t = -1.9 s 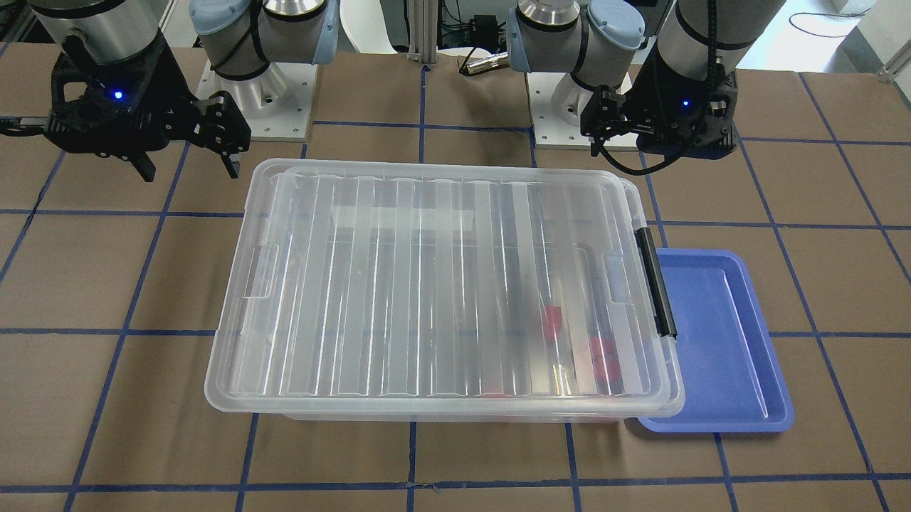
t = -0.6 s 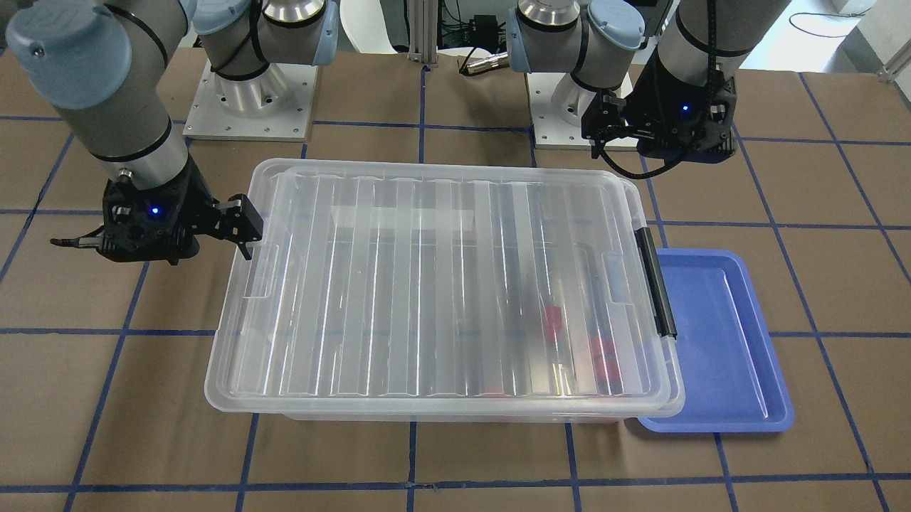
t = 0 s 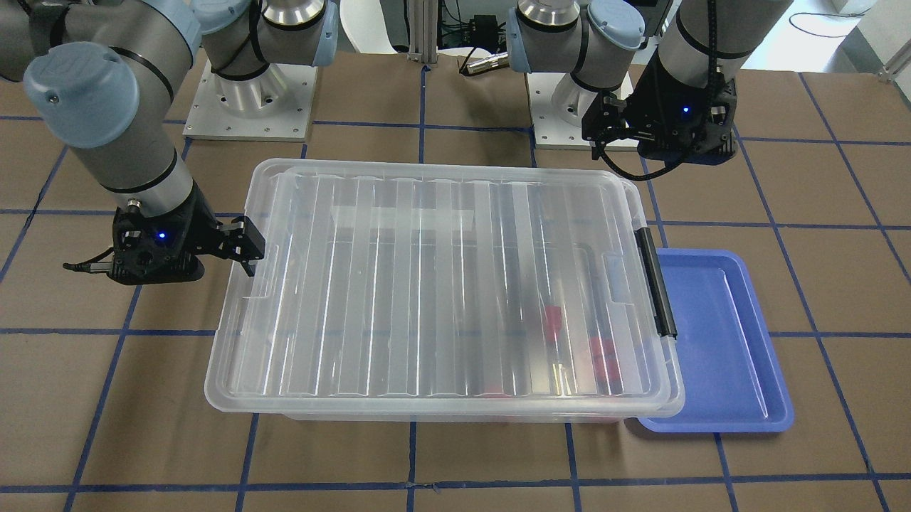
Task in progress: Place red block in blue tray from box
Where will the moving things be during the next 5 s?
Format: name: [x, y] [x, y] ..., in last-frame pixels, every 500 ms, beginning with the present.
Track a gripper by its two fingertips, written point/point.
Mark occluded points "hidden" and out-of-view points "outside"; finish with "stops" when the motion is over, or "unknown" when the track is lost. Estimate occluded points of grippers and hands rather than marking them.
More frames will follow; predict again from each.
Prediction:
clear plastic box lid: [441, 284] [437, 284] [412, 283] [388, 282] [356, 281] [322, 279] [289, 277] [269, 276] stops
robot's left gripper: [662, 162]/[596, 156] [661, 163]/[596, 157] [661, 165]/[596, 159] [662, 165]/[596, 159] [662, 165]/[597, 159] [664, 178]/[598, 172] [658, 194]/[594, 189] [642, 242]/[582, 238] [629, 270]/[572, 265] [605, 289]/[554, 286] [588, 297]/[542, 293]
robot's right gripper: [249, 270]/[185, 275] [250, 278]/[187, 283] [225, 279]/[161, 285] [195, 278]/[129, 286] [160, 277]/[93, 287] [125, 272]/[56, 285] [86, 266]/[16, 279] [65, 260]/outside [53, 245]/outside [49, 145]/outside [92, 133]/[13, 133]

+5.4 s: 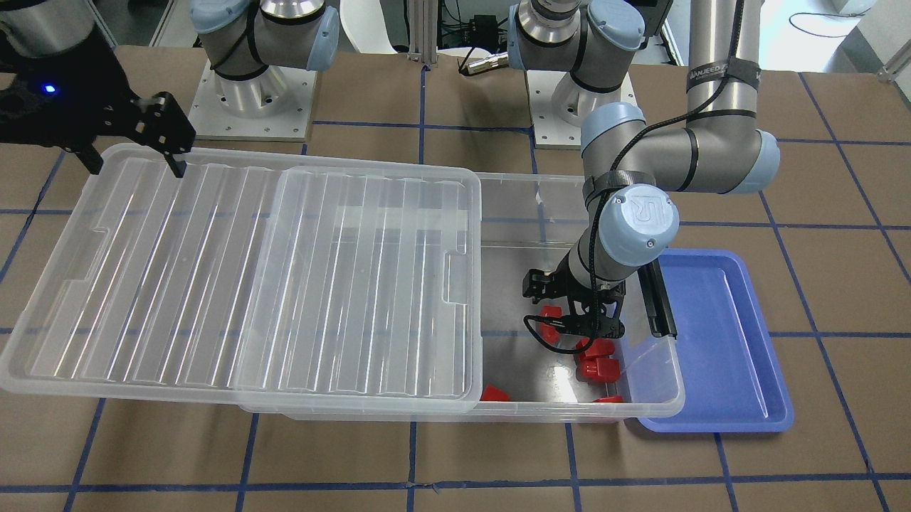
red block: [551, 323] [551, 323] [551, 323] [552, 324] [580, 320] [645, 311] [711, 302] [714, 318] [712, 335] [709, 350] [704, 351]
robot's left gripper: [579, 301]/[535, 297] [571, 306]/[529, 302] [566, 308]/[528, 305] [558, 311]/[536, 309] [565, 320]/[547, 319] [596, 302]/[575, 301] [707, 287]/[684, 287] [754, 295]/[734, 295] [720, 324]/[702, 324] [705, 335]/[689, 335] [702, 335]/[686, 335]
robot's right gripper: [181, 174]/[104, 170] [224, 196]/[148, 191] [224, 197]/[148, 192] [225, 197]/[150, 192] [225, 196]/[149, 191] [225, 196]/[149, 191] [219, 195]/[142, 192] [106, 175]/[20, 178] outside [15, 206]/outside [34, 234]/outside

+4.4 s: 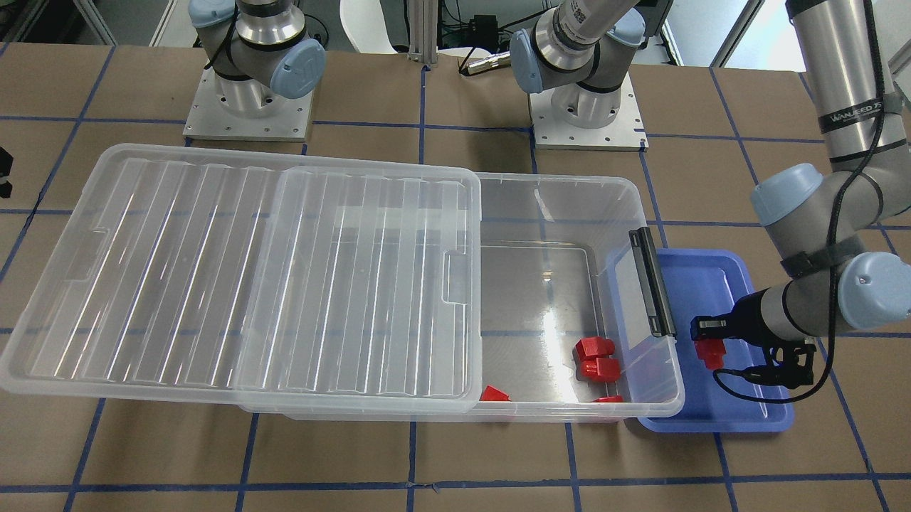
clear plastic box lid: [269, 276] [269, 276] [291, 278] [315, 280] [338, 282] [357, 282] [389, 283] [421, 284] [436, 284] stops
robot's left gripper: [708, 334]/[691, 334] [703, 335]/[686, 335] [700, 333]/[682, 332] [729, 333]/[684, 330] [779, 309]/[723, 309] [760, 243]/[693, 244] [714, 193]/[647, 197] [697, 183]/[631, 186] [673, 186]/[608, 187] [662, 189]/[597, 188] [660, 177]/[595, 175]
robot's right gripper: [6, 194]/outside [31, 232]/outside [55, 243]/outside [92, 253]/[27, 250] [130, 259]/[65, 258] [170, 264]/[105, 263] [206, 267]/[141, 265] [223, 272]/[158, 271] [203, 262]/[132, 261] [200, 186]/[124, 184] [234, 169]/[160, 169]

